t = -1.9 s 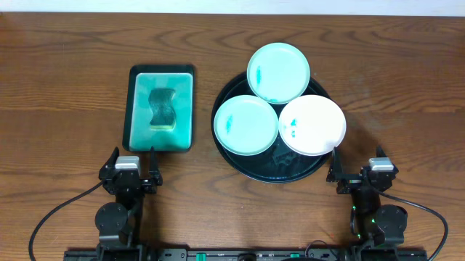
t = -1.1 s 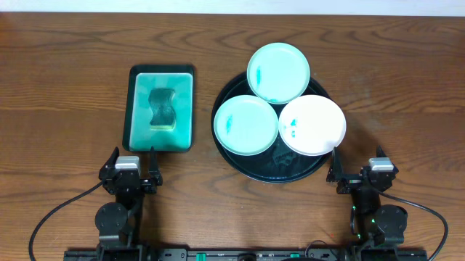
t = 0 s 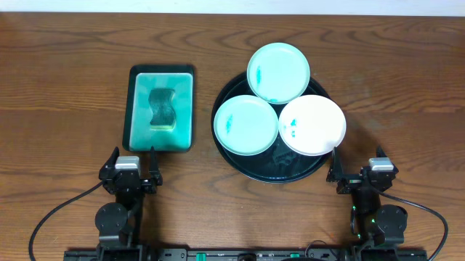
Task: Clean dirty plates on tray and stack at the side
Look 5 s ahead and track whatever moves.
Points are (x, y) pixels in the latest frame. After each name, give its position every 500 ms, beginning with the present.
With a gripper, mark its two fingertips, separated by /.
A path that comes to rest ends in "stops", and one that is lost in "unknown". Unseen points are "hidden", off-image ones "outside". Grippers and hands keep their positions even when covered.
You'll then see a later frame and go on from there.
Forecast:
left gripper: (116, 147)/(153, 147) (120, 132)/(158, 136) (129, 118)/(164, 119) (138, 103)/(170, 103) (144, 100)/(174, 99) (146, 105)/(175, 104) (147, 106)/(174, 105) (148, 106)/(172, 105) (148, 106)/(171, 106) stops

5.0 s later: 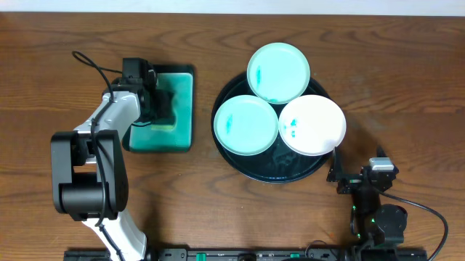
green and yellow sponge: (162, 109) (159, 107) (159, 111) (159, 115) (158, 119) (156, 114) (155, 109) stops
left gripper: (150, 107)/(169, 107) (150, 107)/(165, 107) (150, 110)/(165, 110) (150, 114)/(165, 114) (150, 118)/(165, 118) (149, 114)/(163, 113) (148, 110)/(163, 109) stops
right gripper: (335, 147)/(379, 146) (335, 147)/(379, 146) (335, 147)/(379, 146) (335, 147)/(379, 146) (335, 147)/(379, 146) (340, 149)/(390, 140) (344, 139)/(375, 120) (325, 96)/(316, 70) (282, 92)/(275, 78) (271, 97)/(267, 86) (269, 114)/(264, 103)

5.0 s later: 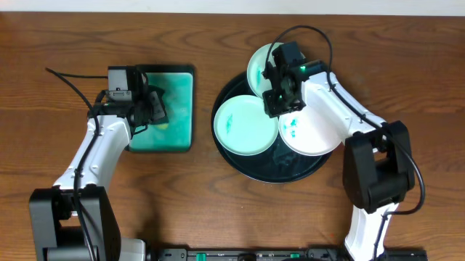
green and yellow sponge: (155, 107) (155, 107) (155, 107) (155, 107) (155, 107) (157, 107) (157, 105) (185, 106) (227, 110) (240, 116) (234, 115)
left gripper: (148, 109)/(163, 108) (148, 109)/(163, 108) (148, 109)/(163, 108) (148, 109)/(163, 108) (148, 109)/(163, 108) (149, 108)/(164, 107) (149, 106)/(163, 105) (176, 105)/(190, 107) (218, 108)/(232, 113) (233, 114)/(246, 119) (228, 114)/(241, 118)
right gripper: (269, 114)/(264, 103) (268, 115)/(263, 104) (268, 117)/(263, 107) (269, 120)/(263, 110) (270, 122)/(264, 113) (271, 121)/(266, 115) (270, 119)/(265, 115) (269, 117)/(265, 114) stops

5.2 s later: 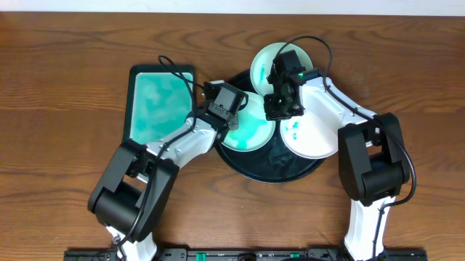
green and yellow sponge: (229, 112) (240, 111) (238, 114) (221, 103) (170, 91) (141, 97) (139, 103) stops
mint green plate: (244, 121) (244, 121) (244, 121) (244, 120) (244, 110) (251, 91) (249, 83) (246, 85) (261, 78) (288, 65) (316, 52)
left gripper: (223, 112)/(236, 117) (234, 109)/(247, 114) (232, 114)/(245, 118) (216, 101)/(229, 106) (163, 91)/(178, 93) (134, 97)/(150, 98) (133, 103)/(148, 102) stops
right gripper: (268, 115)/(264, 112) (268, 115)/(264, 112) (268, 115)/(264, 112) (268, 114)/(264, 111) (264, 103)/(260, 99) (264, 88)/(261, 84) (260, 78)/(256, 74) (257, 80)/(254, 76) (278, 77)/(275, 73) (314, 69)/(311, 65) (349, 61)/(347, 57)

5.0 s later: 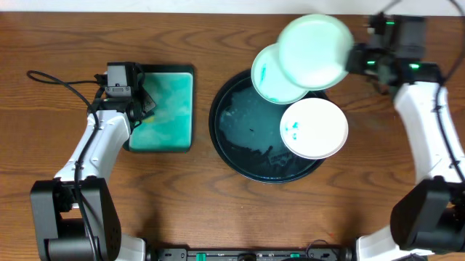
green and yellow sponge: (142, 104) (142, 104) (142, 104) (142, 104) (142, 103) (142, 103) (142, 103) (143, 102) (150, 99) (161, 94) (184, 92)
mint green plate: (316, 52) (336, 64) (355, 76) (375, 88) stops
mint green plate: (283, 73) (283, 73) (283, 73) (283, 73) (283, 73) (282, 73) (280, 75) (266, 81) (254, 104) (249, 108) (249, 110)
left gripper: (135, 104)/(150, 104) (135, 104)/(150, 104) (135, 104)/(150, 104) (135, 104)/(150, 104) (136, 104)/(151, 103) (136, 104)/(151, 103) (136, 104)/(151, 103) (137, 103)/(152, 102) (142, 99)/(158, 99) (153, 95)/(168, 95) (175, 92)/(189, 94)
right gripper: (349, 61)/(347, 57) (375, 68)/(372, 61) (400, 74)/(397, 66) (426, 81)/(423, 71) (329, 63)/(327, 51) (306, 74)/(303, 65) (305, 77)/(302, 73) (297, 78)/(294, 75) (286, 96)/(282, 93) (273, 101)/(270, 98) (274, 103)/(270, 100)

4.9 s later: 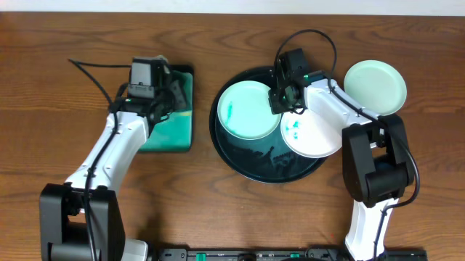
green and yellow sponge: (177, 94) (211, 83) (233, 98) (242, 104) (243, 104) (245, 104) (234, 104) (213, 95) (183, 97) (159, 98) (160, 100)
mint green plate: (249, 110) (249, 110) (249, 110) (249, 110) (249, 110) (249, 110) (249, 110) (250, 107) (256, 92) (264, 75) (264, 76)
left gripper: (168, 94)/(182, 96) (203, 83)/(218, 87) (225, 97)/(239, 101) (235, 103)/(248, 107) (236, 103)/(249, 107) (237, 102)/(250, 107) (229, 102)/(242, 107) (208, 94)/(222, 98) (177, 96)/(192, 98) (153, 98)/(168, 98) (153, 100)/(169, 100)
right gripper: (274, 103)/(270, 100) (275, 102)/(271, 99) (275, 102)/(271, 99) (275, 102)/(271, 99) (275, 102)/(271, 99) (275, 102)/(271, 99) (274, 102)/(271, 99) (275, 99)/(271, 96) (279, 85)/(276, 81) (281, 70)/(278, 66) (279, 69)/(275, 65)

